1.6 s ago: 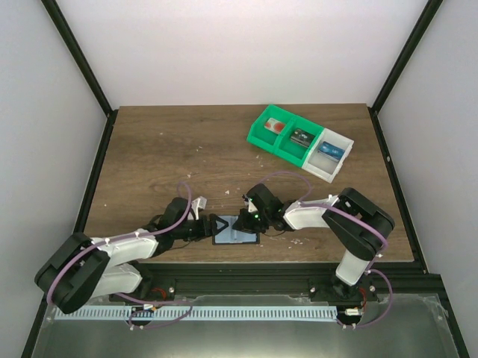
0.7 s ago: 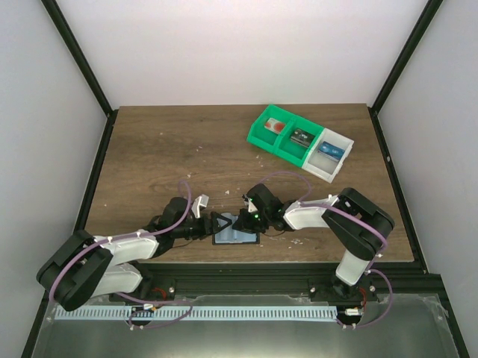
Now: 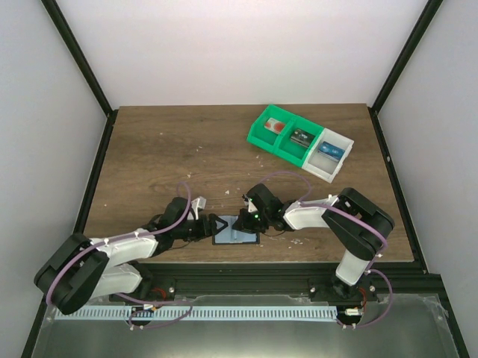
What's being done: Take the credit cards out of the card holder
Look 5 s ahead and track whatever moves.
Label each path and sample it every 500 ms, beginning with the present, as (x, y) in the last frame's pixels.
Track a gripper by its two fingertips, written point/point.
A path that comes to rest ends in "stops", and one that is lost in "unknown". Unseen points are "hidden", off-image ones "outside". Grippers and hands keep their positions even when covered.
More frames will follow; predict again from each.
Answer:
left gripper: (228, 223)/(226, 226) (230, 221)/(229, 224) (233, 219)/(231, 222) (235, 218)/(233, 221) (240, 217)/(239, 220) (246, 215)/(244, 218) (239, 212)/(238, 215) (233, 215)/(232, 218) (230, 217)/(229, 220) stops
right gripper: (232, 227)/(234, 229) (233, 227)/(234, 229) (233, 227)/(235, 230) (234, 227)/(236, 230) (242, 224)/(243, 227) (248, 222)/(249, 225) (247, 219)/(249, 222) (235, 221)/(237, 225) (230, 223)/(232, 227) stops

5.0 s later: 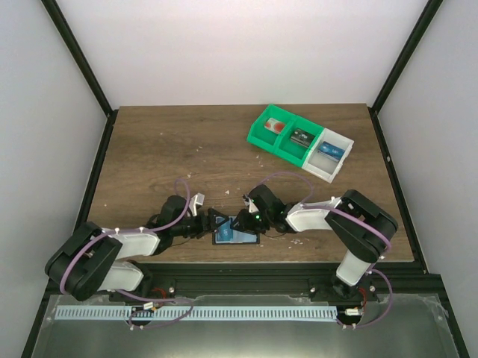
blue VIP card: (225, 229) (225, 229) (225, 229) (226, 229) (231, 229) (238, 226) (242, 224) (237, 231) (235, 233) (235, 231) (232, 212)
left gripper: (229, 217)/(228, 220) (229, 217)/(228, 220) (229, 217)/(228, 220) (229, 217)/(228, 220) (229, 217)/(228, 220) (230, 216)/(228, 219) (232, 211)/(230, 215) (231, 216)/(229, 219) (230, 218)/(229, 222) (230, 218)/(229, 222) (224, 202)/(222, 205)
right gripper: (230, 225)/(232, 228) (229, 224)/(231, 227) (229, 224)/(230, 227) (231, 225)/(232, 227) (237, 224)/(237, 226) (243, 220)/(244, 223) (247, 218)/(247, 220) (242, 223)/(243, 225) (240, 223)/(241, 226) (238, 220)/(239, 222) (239, 212)/(240, 214)

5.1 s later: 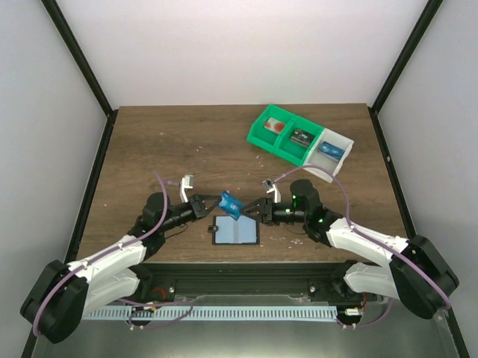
blue VIP card: (231, 205) (226, 192) (227, 189) (228, 187) (237, 180) (280, 159) (319, 151) (327, 150) (331, 149) stops
left gripper: (222, 197)/(220, 200) (215, 187)/(214, 189) (215, 184)/(214, 186) (216, 183)/(216, 186) (221, 181)/(220, 184) (226, 188)/(225, 191) (226, 197)/(224, 200) (224, 198)/(223, 201) (222, 197)/(221, 200) stops
right gripper: (240, 210)/(240, 212) (238, 198)/(242, 205) (234, 198)/(237, 203) (233, 195)/(235, 199) (242, 187)/(243, 190) (282, 166)/(283, 169) (318, 157)/(318, 159) (326, 155)/(327, 157) (331, 151)/(331, 154) (334, 147)/(335, 149) (334, 146)/(335, 148)

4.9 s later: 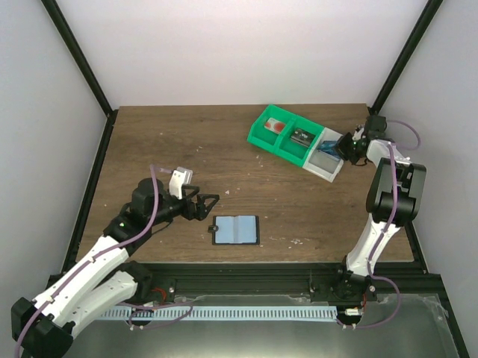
left gripper: (220, 196)/(218, 199) (219, 196)/(218, 199) (219, 196)/(219, 199) (220, 197)/(219, 200) (221, 197)/(220, 200) (220, 198)/(219, 201) (220, 198)/(219, 201) (220, 198)/(219, 201) (221, 198)/(220, 201) (227, 211)/(225, 214) (231, 219)/(229, 222)
right gripper: (334, 146)/(335, 148) (335, 144)/(336, 147) (336, 141)/(338, 145) (336, 137)/(339, 143) (326, 146)/(329, 152) (323, 149)/(325, 154) (317, 149)/(319, 153) (318, 150)/(320, 154) (313, 151)/(315, 155) (299, 167)/(302, 172) (276, 192)/(279, 197)

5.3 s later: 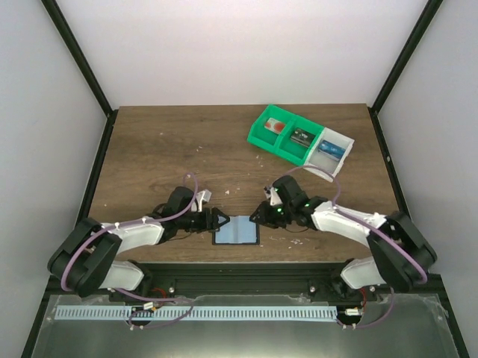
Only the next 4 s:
left gripper: (230, 218)/(229, 221) (226, 220)/(225, 223) (227, 219)/(225, 223) (227, 219)/(225, 222) (231, 221)/(229, 224) (234, 224)/(233, 227) (226, 209)/(224, 213) (214, 183)/(211, 191) (179, 173)/(201, 178)
right gripper: (249, 218)/(252, 222) (245, 225)/(246, 227) (245, 226)/(246, 228) (245, 226)/(246, 229) (245, 227)/(246, 229) (244, 227)/(246, 229) (247, 225)/(248, 227) (254, 193)/(259, 206) (270, 176)/(276, 197)

